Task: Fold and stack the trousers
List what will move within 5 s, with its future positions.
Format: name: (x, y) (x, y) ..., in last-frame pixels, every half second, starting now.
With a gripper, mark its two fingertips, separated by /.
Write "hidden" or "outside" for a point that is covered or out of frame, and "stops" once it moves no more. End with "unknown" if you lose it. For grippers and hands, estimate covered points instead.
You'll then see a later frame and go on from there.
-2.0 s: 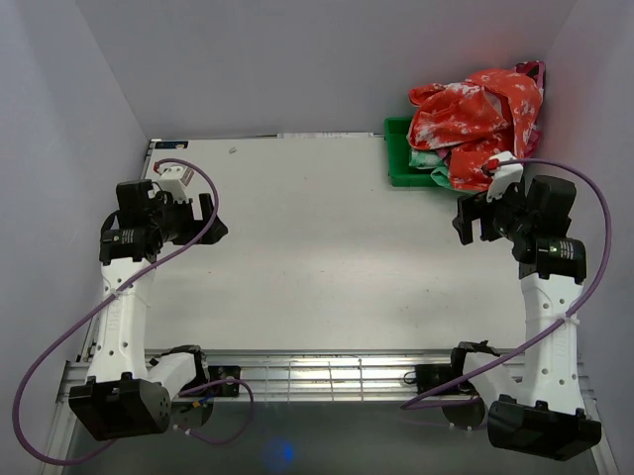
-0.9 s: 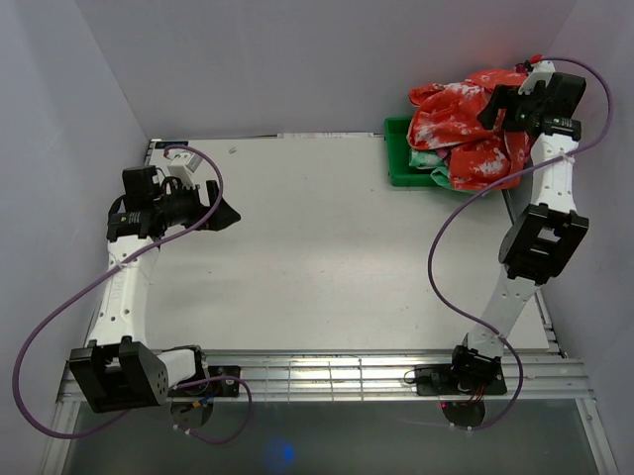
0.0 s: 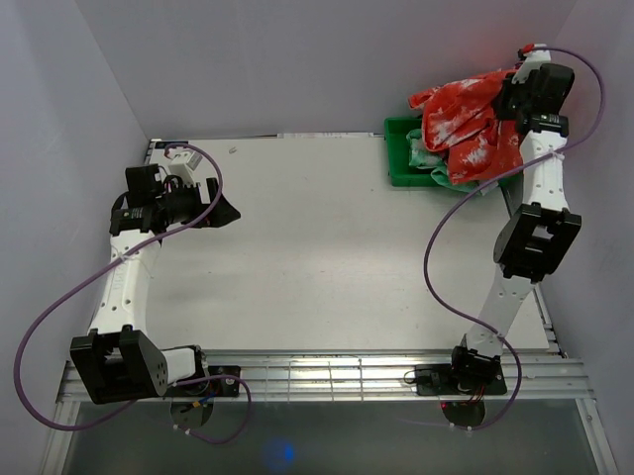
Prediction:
red and white trousers: (474, 123) (451, 62) (323, 245) (315, 254) (313, 258) (314, 258) (317, 250) (305, 227) (310, 217) (301, 220) (301, 225)
robot's left gripper: (215, 213)/(239, 214) (179, 192)/(203, 186) (177, 203)/(199, 200) (212, 246)/(233, 250) (256, 267)/(273, 274) (279, 236)/(294, 241) (273, 215)/(273, 215) (167, 149)/(167, 149) (131, 142)/(131, 142) (103, 115)/(103, 115) (144, 156)/(165, 150)
robot's right gripper: (495, 101)/(496, 101) (486, 20)/(488, 19) (315, 211)/(326, 194) (370, 250)/(389, 230) (389, 280)/(411, 267) (394, 263)/(407, 258) (402, 245)/(402, 245) (419, 203)/(419, 203) (443, 142)/(443, 142) (429, 209)/(429, 209) (422, 232)/(446, 212)

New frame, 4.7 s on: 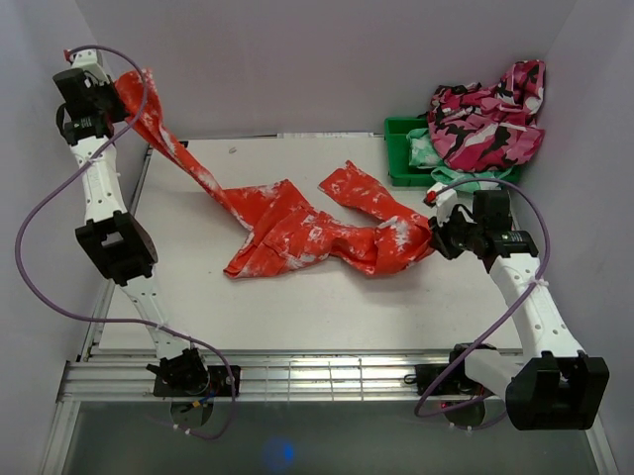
red and white trousers: (297, 222) (305, 228) (304, 228) (302, 228) (309, 224) (333, 201) (350, 174) (323, 190) (260, 228) (264, 230) (275, 229)
robot's left gripper: (122, 104)/(122, 104) (168, 197)/(188, 191) (215, 256)/(228, 258) (214, 270)/(229, 273) (242, 261)/(243, 261) (242, 178)/(244, 178) (339, 125)/(341, 126) (177, 125)/(179, 125) (169, 219)/(172, 219) (178, 238)/(181, 238) (211, 203)/(212, 203)
robot's right gripper: (431, 243)/(432, 242) (372, 212)/(390, 183) (313, 224)/(324, 200) (311, 221)/(323, 199) (318, 220)/(318, 220) (366, 155)/(366, 155) (460, 113)/(460, 113) (311, 189)/(311, 189) (259, 238)/(269, 217) (291, 200)/(306, 184) (234, 228)/(248, 205)

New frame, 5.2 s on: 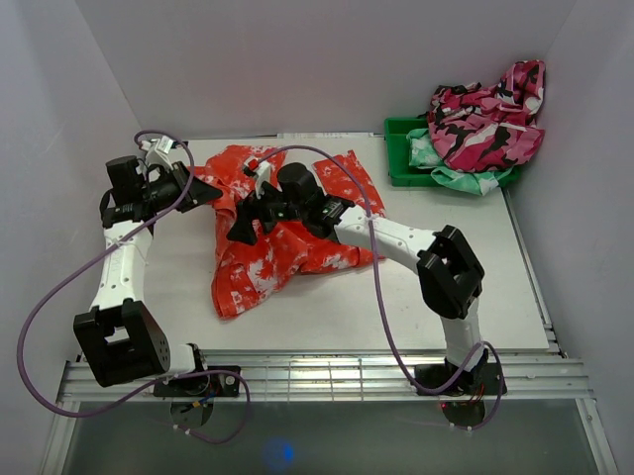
red and white trousers: (282, 228) (284, 226) (284, 221) (270, 228) (264, 233) (263, 234) (282, 246) (286, 260) stops
robot's left gripper: (220, 192)/(221, 191) (220, 182)/(221, 181) (217, 186)/(218, 185) (182, 236)/(184, 235) (184, 258)/(186, 258) (185, 260)/(188, 260) (180, 246)/(182, 245) (170, 248)/(173, 247) (171, 253)/(174, 253) (173, 253)/(175, 252) (172, 247)/(175, 247)
robot's right gripper: (227, 235)/(243, 216) (212, 236)/(231, 223) (247, 232)/(247, 231) (261, 194)/(279, 178) (272, 177)/(293, 168) (269, 181)/(269, 181) (315, 197)/(315, 197) (239, 268)/(240, 252) (295, 166)/(310, 156) (278, 185)/(298, 175) (275, 184)/(295, 179)

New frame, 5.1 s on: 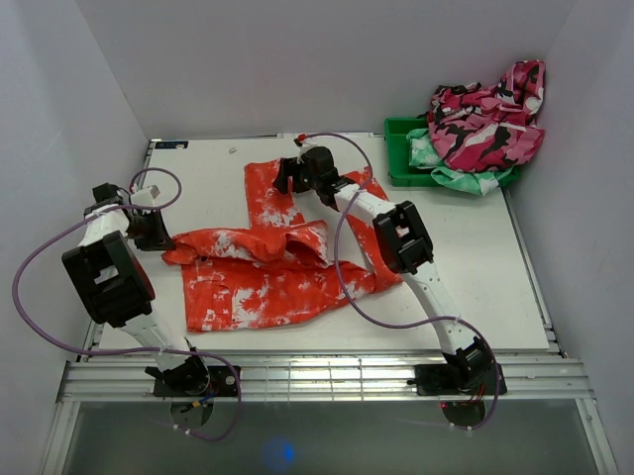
red and white trousers: (287, 261) (287, 261) (293, 260) (296, 259) (304, 261) (295, 258) (293, 257) (289, 255) (266, 243) (256, 247) (258, 246)
robot's left gripper: (172, 247)/(175, 247) (172, 247)/(175, 247) (173, 248)/(175, 247) (165, 243)/(167, 242) (160, 235)/(163, 235) (153, 234)/(156, 234) (151, 233)/(154, 232) (148, 236)/(151, 236) (121, 219)/(124, 218) (123, 227)/(126, 226) (123, 238)/(150, 234)
robot's right gripper: (276, 185)/(295, 180) (292, 196)/(292, 196) (348, 186)/(348, 186) (465, 199)/(465, 199) (457, 226)/(471, 223) (451, 253)/(472, 232) (448, 260)/(455, 244) (468, 219)/(468, 219) (426, 157)/(426, 157) (340, 159)/(348, 134) (360, 206)/(374, 189)

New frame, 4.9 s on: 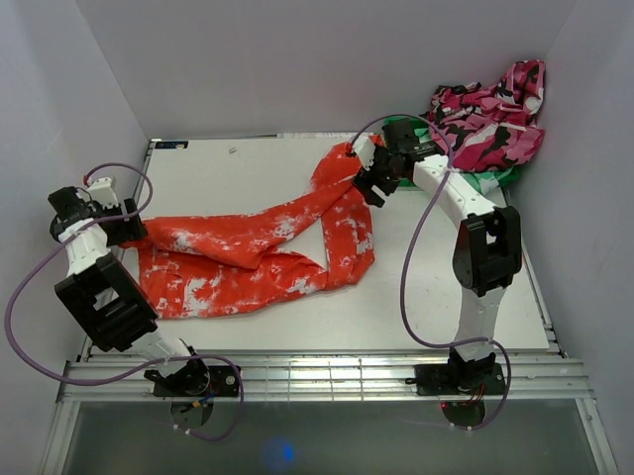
red and white trousers: (258, 246) (260, 246) (263, 249) (272, 249) (280, 249) stops
robot's left gripper: (119, 237)/(146, 232) (146, 262)/(168, 261) (156, 264)/(156, 264) (154, 261)/(169, 255) (151, 249)/(169, 244) (150, 248)/(169, 242) (163, 263)/(164, 262) (156, 266)/(156, 266) stops
robot's right gripper: (366, 203)/(379, 182) (355, 220)/(370, 207) (394, 251)/(394, 250) (425, 268)/(442, 246) (428, 248)/(434, 225) (439, 238)/(439, 237) (463, 203)/(463, 202) (483, 319)/(487, 287) (499, 278)/(505, 249) (457, 286)/(463, 269) (455, 270)/(455, 270)

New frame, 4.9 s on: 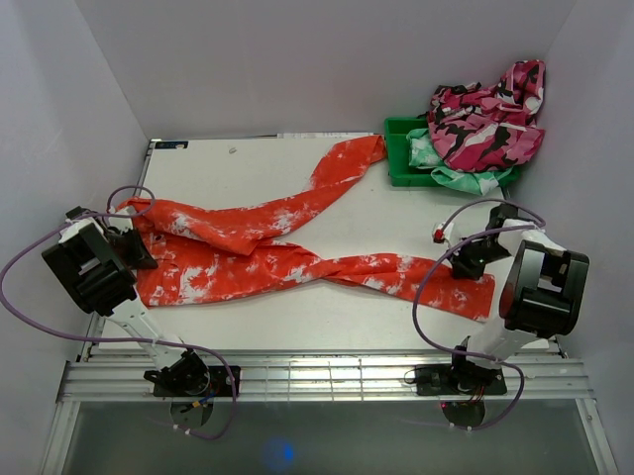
red and white trousers: (280, 250) (273, 237) (279, 246) (281, 249) (280, 249) (276, 262) (274, 264) (273, 264) (273, 267) (276, 272) (277, 274)
robot's left gripper: (155, 265)/(156, 265) (152, 262)/(152, 262) (131, 255)/(152, 248) (128, 257)/(146, 254) (160, 303)/(161, 303) (119, 278)/(135, 278) (248, 179)/(264, 189) (302, 203)/(312, 211) (290, 238)/(290, 238) (276, 225)/(276, 225) (273, 236)/(273, 236)
robot's right gripper: (454, 275)/(454, 275) (477, 250)/(479, 243) (502, 269)/(510, 237) (456, 281)/(461, 265) (457, 292)/(461, 281) (454, 316)/(458, 294) (447, 243)/(463, 216) (446, 254)/(463, 228) (443, 248)/(460, 221) (400, 231)/(410, 202) (382, 262)/(378, 232)

